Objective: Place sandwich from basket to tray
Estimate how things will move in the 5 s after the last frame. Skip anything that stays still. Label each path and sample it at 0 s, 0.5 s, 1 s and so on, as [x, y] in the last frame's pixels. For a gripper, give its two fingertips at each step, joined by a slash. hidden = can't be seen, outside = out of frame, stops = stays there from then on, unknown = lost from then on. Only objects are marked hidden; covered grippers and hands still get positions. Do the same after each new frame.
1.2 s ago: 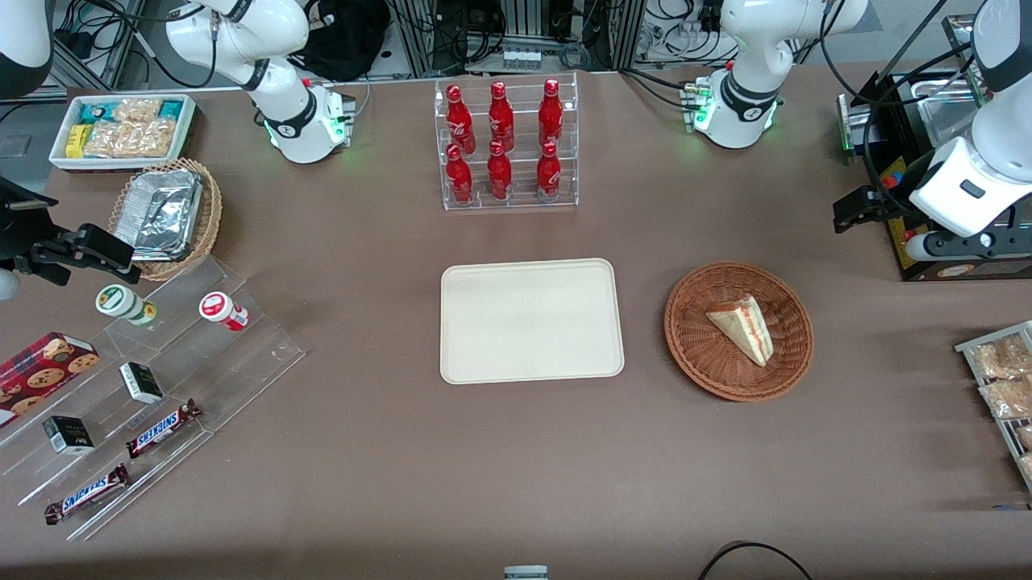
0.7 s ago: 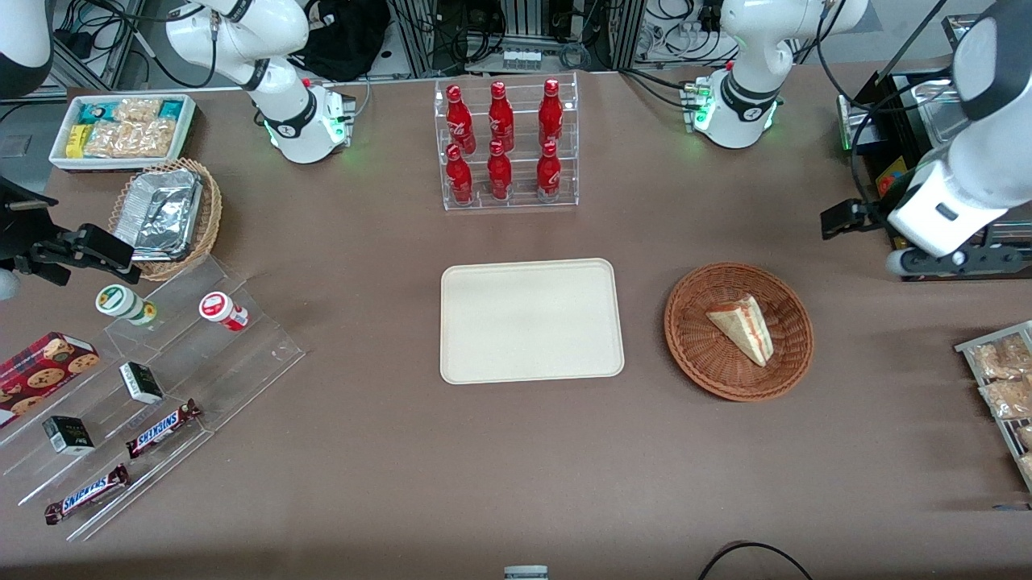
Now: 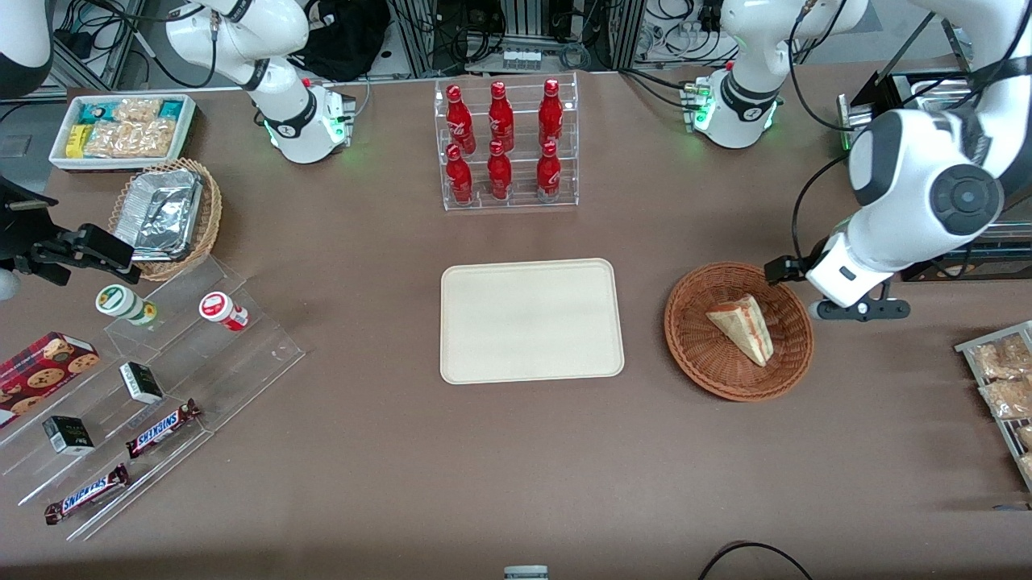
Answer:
triangular sandwich: [743, 327] [743, 327] [743, 327] [743, 327] [742, 324] [739, 319] [732, 314] [650, 320] [579, 323] [551, 321] [534, 318]
gripper: [773, 280]/[825, 279] [752, 297]/[798, 288] [740, 312]/[774, 287] [735, 326]/[759, 294] [730, 324]/[750, 296] [739, 317]/[745, 309] [726, 298]/[731, 293] [639, 292]/[646, 289] [573, 300]/[579, 298] [532, 292]/[537, 291] [529, 294]/[535, 292]

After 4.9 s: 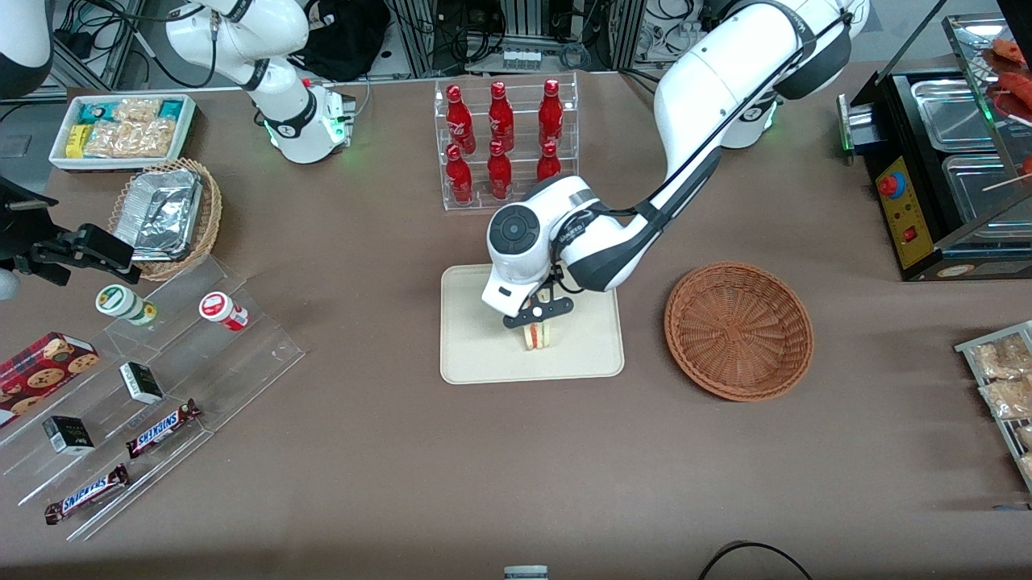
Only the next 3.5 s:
gripper: [529, 293]/[534, 292] [527, 296]/[538, 293] [513, 301]/[554, 288] [564, 306]/[611, 290] [638, 321]/[687, 302] [689, 300]/[742, 285] [756, 253]/[814, 244] [830, 217]/[893, 213]

